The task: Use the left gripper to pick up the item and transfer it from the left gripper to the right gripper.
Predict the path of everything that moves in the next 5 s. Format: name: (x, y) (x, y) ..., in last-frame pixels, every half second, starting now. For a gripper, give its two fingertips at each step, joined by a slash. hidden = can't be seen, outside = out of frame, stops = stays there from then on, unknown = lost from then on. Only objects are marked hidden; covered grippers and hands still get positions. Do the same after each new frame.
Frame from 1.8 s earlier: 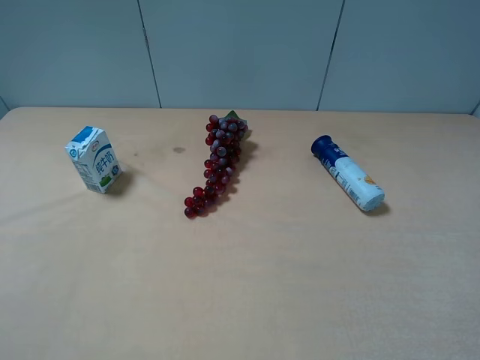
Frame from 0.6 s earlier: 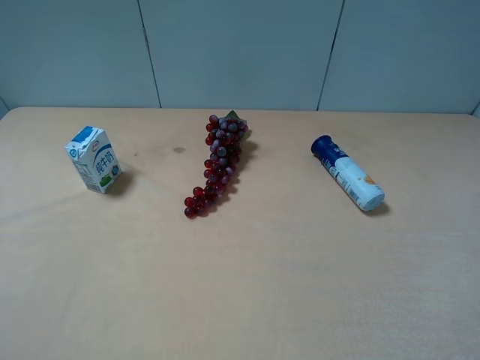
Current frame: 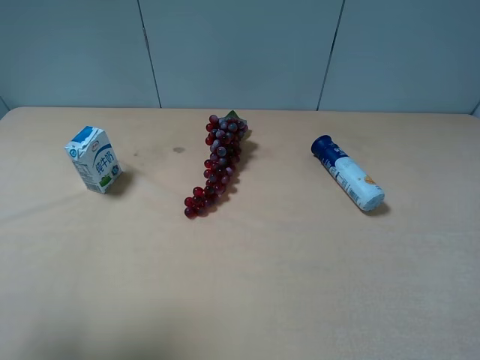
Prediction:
blue and white milk carton: (94, 160) (94, 160) (94, 160) (94, 160) (94, 160) (94, 160) (90, 154) (84, 141) (105, 119) (146, 103) (170, 88)
left gripper: outside (15, 125)/(1, 102) (51, 137)/(24, 118) (86, 149)/(46, 135) (114, 161)/(65, 151) (99, 158)/(77, 152) (95, 152)/(73, 146) (88, 138)/(66, 131) (107, 113)/(85, 110) (143, 95)/(123, 95) (161, 79)/(142, 83)

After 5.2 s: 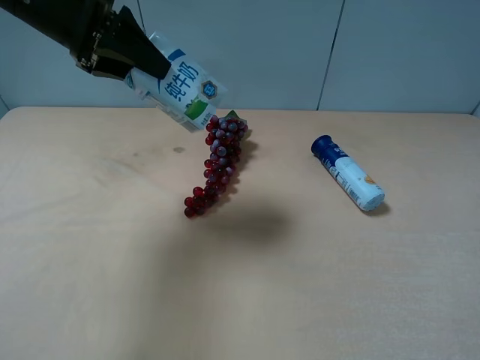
blue and white milk carton: (176, 83) (232, 105) (257, 121) (254, 121) (254, 119) (255, 118) (259, 110) (261, 105) (264, 101) stops
left gripper: (166, 74)/(147, 79) (218, 97)/(202, 91) (242, 115)/(228, 102) (238, 119)/(232, 94) (234, 122)/(233, 88) (235, 122)/(235, 86) (241, 115)/(239, 79) (245, 110)/(242, 74) (249, 105)/(245, 70) (254, 99)/(248, 62) (265, 92)/(250, 43)
right gripper: outside outside outside (396, 185)/(441, 137) (334, 143)/(372, 98) (295, 128)/(328, 88) (259, 145)/(293, 98) (261, 143)/(289, 103) (262, 142)/(286, 108) (263, 141)/(283, 112) (265, 143)/(283, 115)

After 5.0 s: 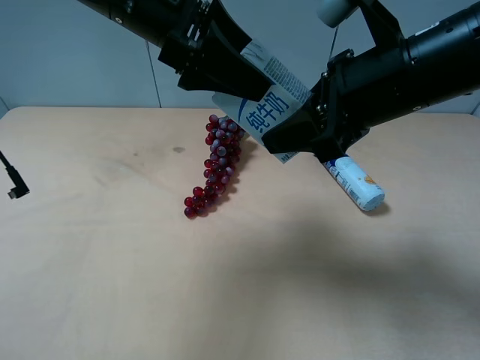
blue and white milk carton: (265, 101) (265, 102) (264, 103) (264, 104) (264, 104) (264, 104) (264, 104) (265, 103) (267, 99) (269, 95) (288, 110)
left gripper: (265, 92)/(250, 43) (264, 85)/(253, 38) (249, 63)/(234, 23) (189, 51)/(162, 13) (88, 93)/(55, 54) (30, 138)/(0, 109) outside outside outside outside outside
right gripper: (265, 143)/(283, 115) (265, 144)/(283, 115) (265, 145)/(283, 116) (265, 146)/(283, 118) (265, 146)/(283, 118) (265, 146)/(283, 118) (265, 146)/(283, 118) (265, 145)/(284, 117) (265, 140)/(285, 115) (265, 136)/(287, 114) (282, 148)/(302, 128)

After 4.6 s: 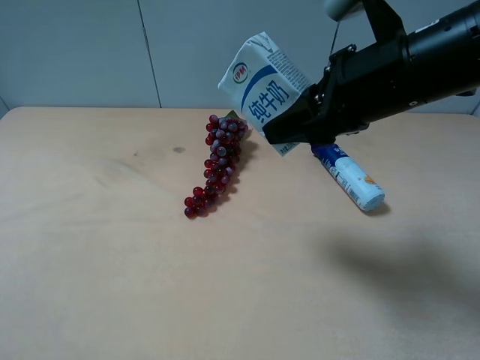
blue and white milk carton: (269, 94) (293, 115) (316, 135) (325, 172) (324, 202) (324, 209) (323, 211) (320, 214) stops
right gripper: (265, 135)/(287, 113) (286, 151)/(306, 132) (307, 168)/(325, 150) (314, 203)/(330, 184) (310, 230)/(327, 211) (309, 235)/(326, 216) (307, 236)/(326, 216) (303, 234)/(329, 210) (296, 213)/(321, 188) (342, 169)/(369, 144) (379, 143)/(409, 119)

